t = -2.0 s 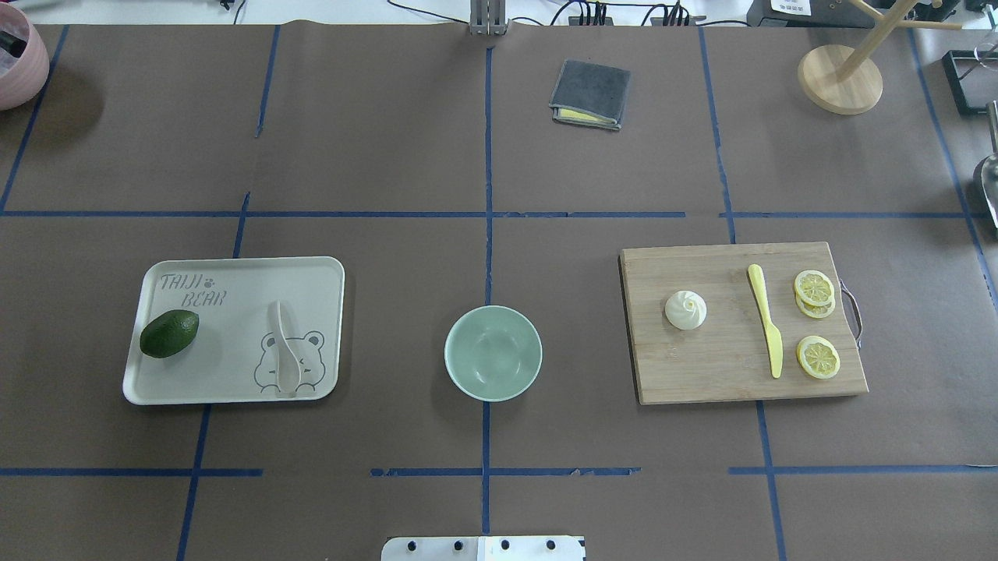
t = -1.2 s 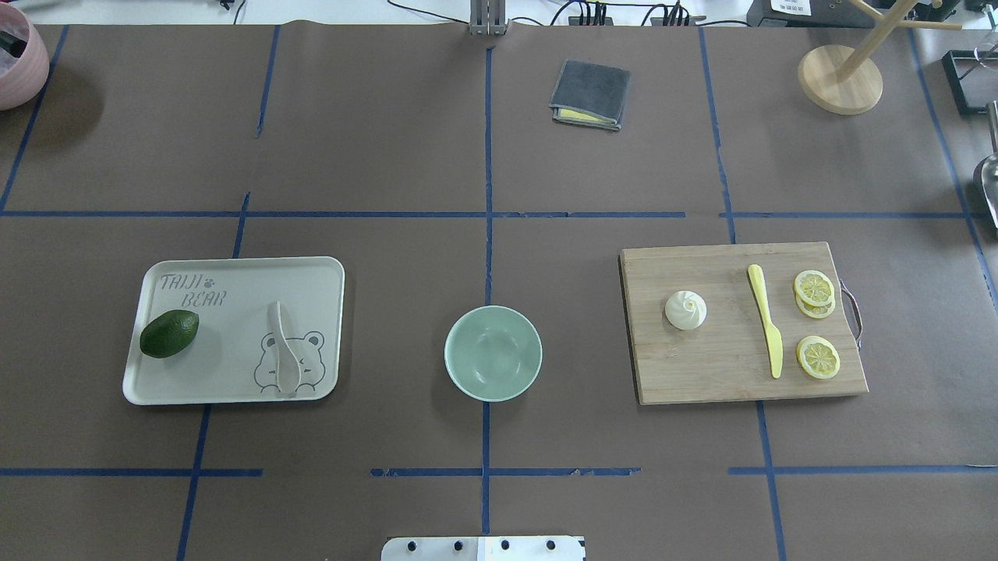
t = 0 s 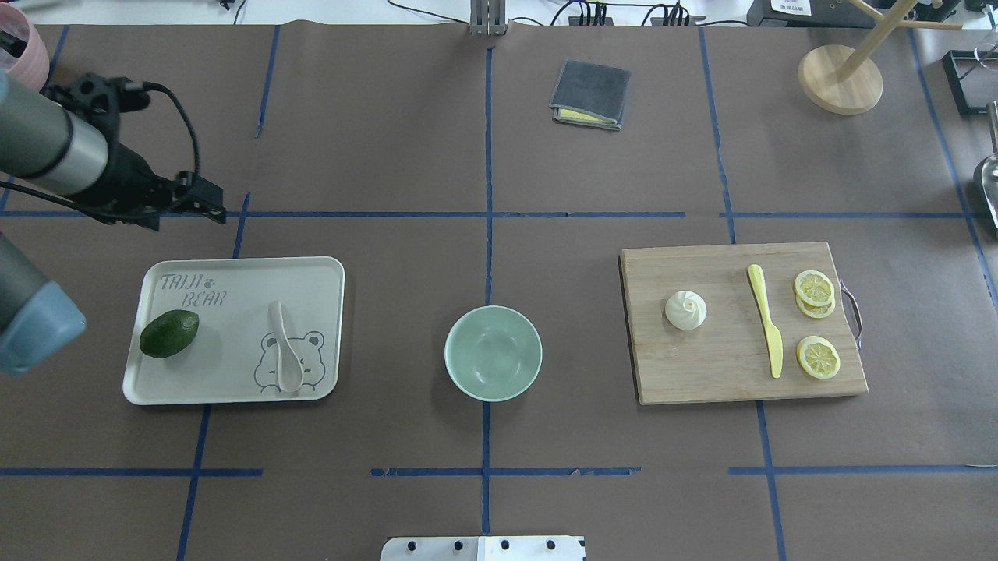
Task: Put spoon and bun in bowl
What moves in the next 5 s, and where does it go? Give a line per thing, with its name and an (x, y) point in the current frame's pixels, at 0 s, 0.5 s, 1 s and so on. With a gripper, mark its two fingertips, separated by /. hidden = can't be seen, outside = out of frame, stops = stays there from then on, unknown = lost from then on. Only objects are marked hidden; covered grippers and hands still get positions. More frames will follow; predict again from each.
white ceramic spoon: (287, 352) (287, 352) (287, 352) (287, 352) (287, 352) (284, 354) (303, 323) (326, 287) (349, 250) (380, 249) (411, 257)
robot's left gripper: (181, 239)/(242, 232) (238, 302)/(295, 289) (257, 324)/(307, 312) (264, 329)/(307, 318) (267, 329)/(304, 319) (277, 327)/(288, 325) (271, 314)/(283, 311) (296, 240)/(307, 235) (338, 216)/(348, 210) (377, 227)/(386, 220) (396, 234)/(405, 227)
robot's right gripper: outside outside (977, 174)/outside (929, 163)/(992, 177) (920, 161)/(983, 175) (897, 160)/(960, 174) (840, 164)/(903, 177) (744, 202)/(805, 212) (680, 272)/(738, 277) (660, 295)/(717, 297) (658, 302)/(713, 304)

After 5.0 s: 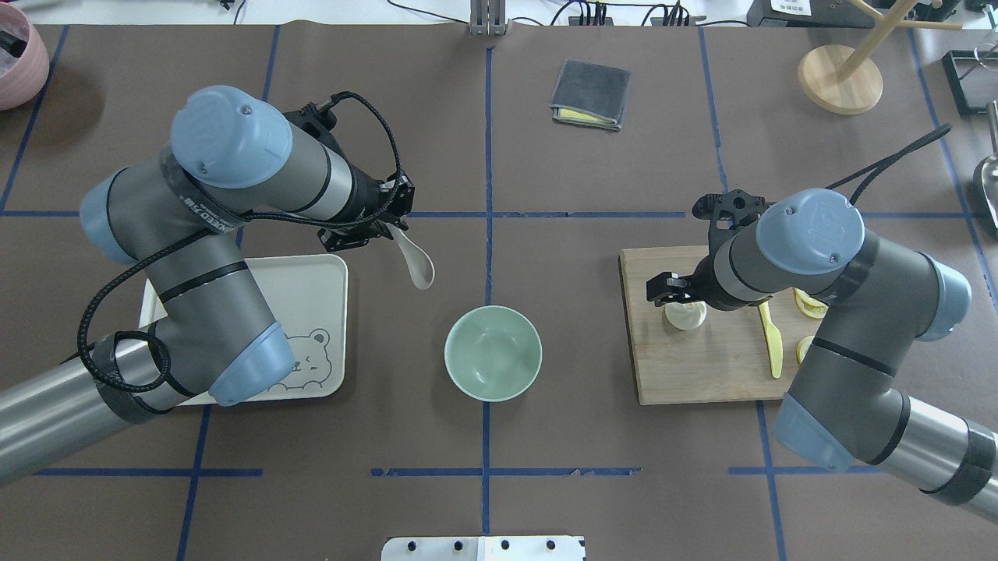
white ceramic spoon: (413, 257) (440, 259) (474, 276) (491, 310) (491, 324) (490, 337) stops
white steamed bun: (685, 310) (682, 312) (681, 298) (681, 274) (644, 277) (607, 279) (561, 300) (507, 335) (485, 363) (483, 374) (482, 374)
robot's left gripper: (396, 234)/(406, 227) (417, 237)/(426, 230) (451, 255)/(460, 248) (467, 286)/(476, 279) (459, 304)/(489, 283) (402, 274)/(458, 244) (284, 200)/(348, 187) (174, 155)/(243, 157) (81, 125)/(153, 139) outside/(12, 124) outside
robot's right gripper: (660, 302)/(711, 304) (679, 307)/(688, 307) (681, 290)/(687, 291) (680, 268)/(685, 269) (667, 260)/(672, 261) (631, 254)/(636, 254) (552, 301)/(558, 302) (500, 338)/(506, 339) (476, 333)/(517, 338) (495, 296)/(559, 307) (621, 246)/(687, 249)

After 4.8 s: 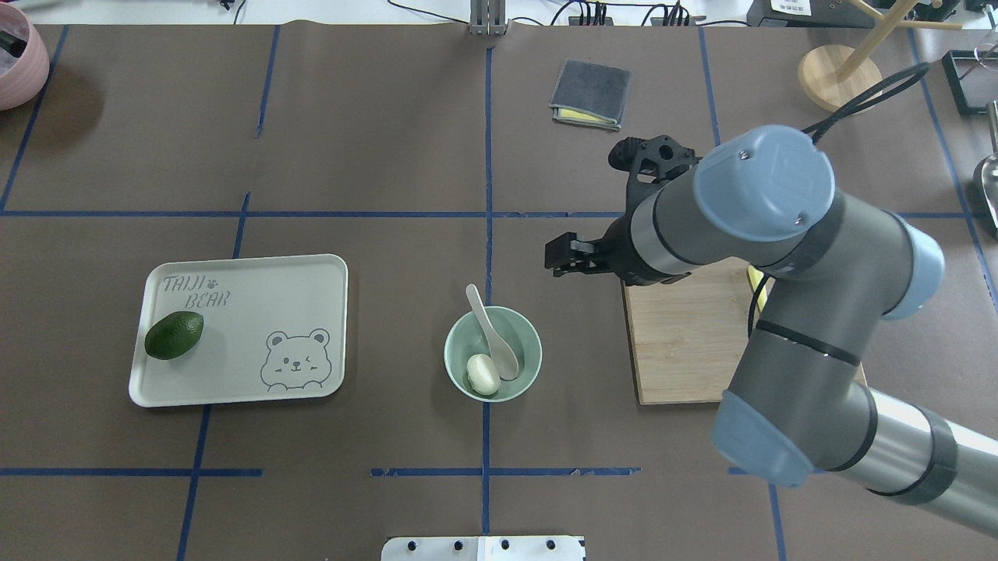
robot's right gripper: (554, 271)/(618, 279) (690, 224)/(755, 222) (828, 191)/(889, 184) (980, 188)/outside outside outside outside stops

